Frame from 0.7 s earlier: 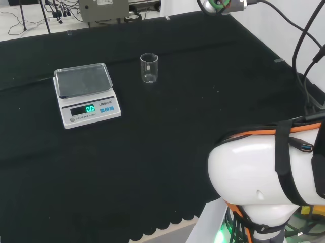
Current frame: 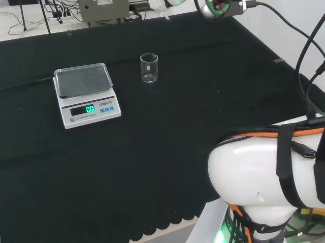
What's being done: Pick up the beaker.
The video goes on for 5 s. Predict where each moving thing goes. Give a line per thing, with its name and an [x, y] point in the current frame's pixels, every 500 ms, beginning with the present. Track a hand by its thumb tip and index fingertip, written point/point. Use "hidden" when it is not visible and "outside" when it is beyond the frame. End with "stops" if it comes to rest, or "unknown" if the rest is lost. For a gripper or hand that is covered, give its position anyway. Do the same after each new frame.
robot hand: [155, 6]/[158, 0] [149, 13]/[154, 0] [147, 21]/[152, 0] [154, 23]/[157, 0] [158, 26]/[160, 1] [152, 38]/[153, 8] [147, 49]/[146, 21] [143, 58]/[141, 31] [140, 65]/[137, 39] [137, 71]/[133, 48] [141, 75]/[136, 57]

